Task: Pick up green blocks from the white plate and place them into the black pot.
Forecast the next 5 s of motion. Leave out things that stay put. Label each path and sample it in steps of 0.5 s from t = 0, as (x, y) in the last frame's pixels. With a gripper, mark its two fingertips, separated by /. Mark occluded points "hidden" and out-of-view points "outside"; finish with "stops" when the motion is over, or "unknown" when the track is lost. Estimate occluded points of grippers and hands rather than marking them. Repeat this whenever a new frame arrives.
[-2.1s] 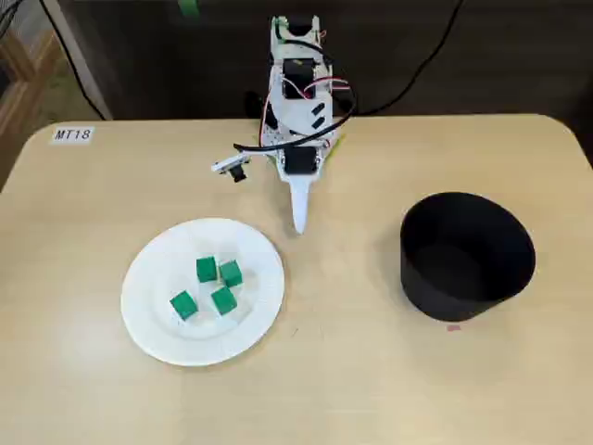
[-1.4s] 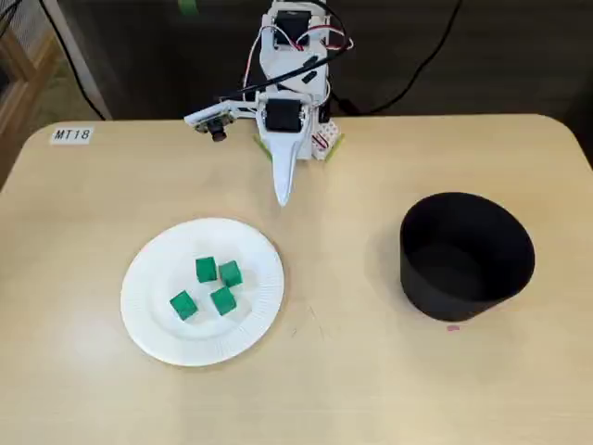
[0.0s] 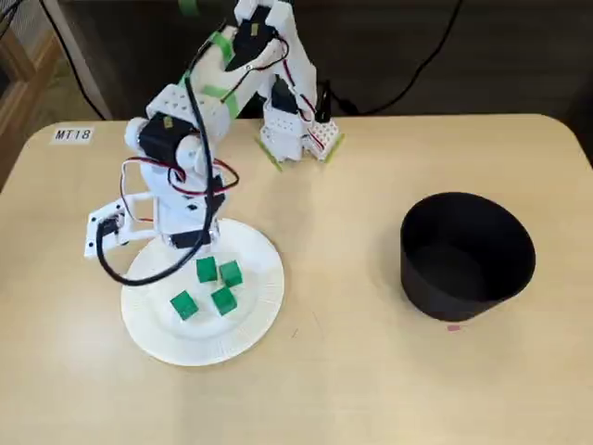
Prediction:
green block: (183, 305) (183, 305) (183, 305) (184, 305) (184, 305) (174, 307) (340, 243) (453, 231) (461, 276) (466, 275) (470, 274)
gripper: (207, 250)/(207, 250) (190, 253)/(192, 273) (179, 264)/(186, 300) (184, 284)/(194, 320) (181, 302)/(186, 325) (173, 305)/(173, 318) (356, 240)/(363, 247) (453, 235)/(466, 240) (459, 240)/(502, 256) (327, 221)/(327, 221) (218, 218)/(218, 218)

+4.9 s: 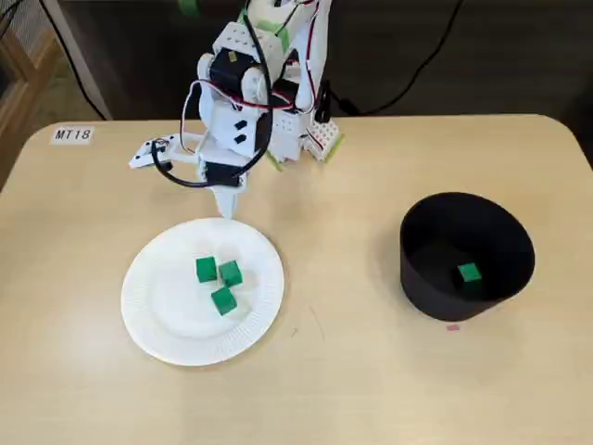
green block: (207, 269) (207, 269) (207, 269) (207, 269) (201, 272) (291, 250) (455, 207) (471, 225) (448, 264) (438, 279) (438, 279)
gripper: (229, 217)/(229, 217) (200, 226)/(192, 250) (205, 241)/(203, 286) (208, 252)/(206, 297) (210, 265)/(208, 277) (263, 232)/(260, 229) (476, 213)/(487, 209) (471, 226)/(494, 223) (355, 221)/(355, 221) (283, 228)/(283, 228) (237, 262)/(237, 262)

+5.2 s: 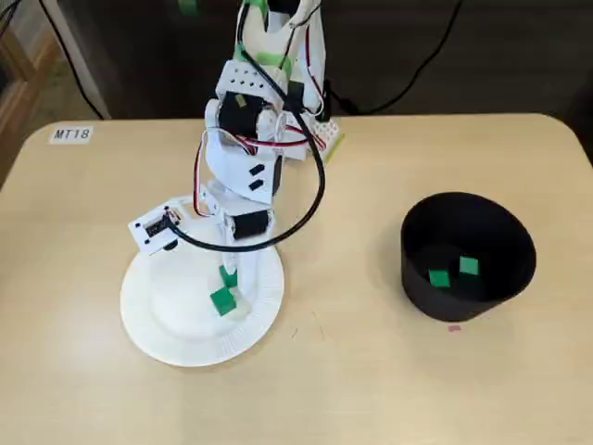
green block: (223, 300) (223, 300) (223, 300) (247, 305) (367, 271) (487, 224) (472, 264) (461, 294) stops
gripper: (230, 275)/(242, 291) (207, 285)/(222, 311) (215, 291)/(230, 312) (220, 302)/(227, 312) (400, 255)/(415, 249) (489, 216)/(505, 210) (456, 241)/(497, 228) (309, 252)/(309, 252) (238, 243)/(238, 243) (233, 242)/(246, 261) (231, 255)/(241, 275)

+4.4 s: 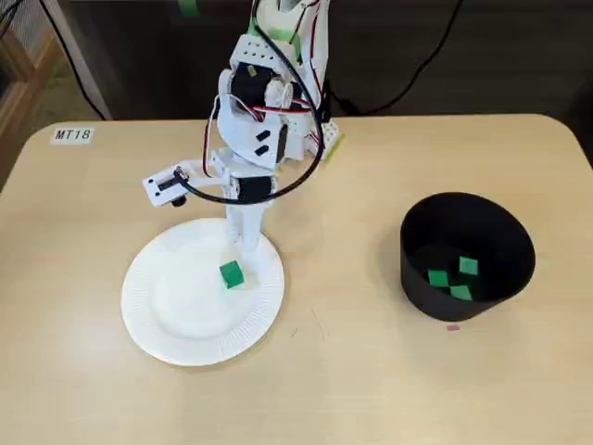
green block: (468, 267) (468, 267) (468, 267) (468, 267) (468, 267) (468, 267) (468, 267) (482, 272) (480, 273) stops
green block: (231, 273) (231, 273) (231, 274) (235, 276) (294, 259) (475, 184) (461, 203) (434, 248) (430, 253) (426, 258) (424, 261)
gripper: (234, 242)/(243, 256) (232, 252)/(244, 271) (229, 266)/(239, 287) (223, 278)/(226, 287) (277, 272)/(283, 271) (479, 196)/(492, 184) (463, 212)/(473, 206) (453, 220)/(480, 203) (391, 185)/(391, 185) (303, 174)/(303, 174) (320, 217)/(320, 217)

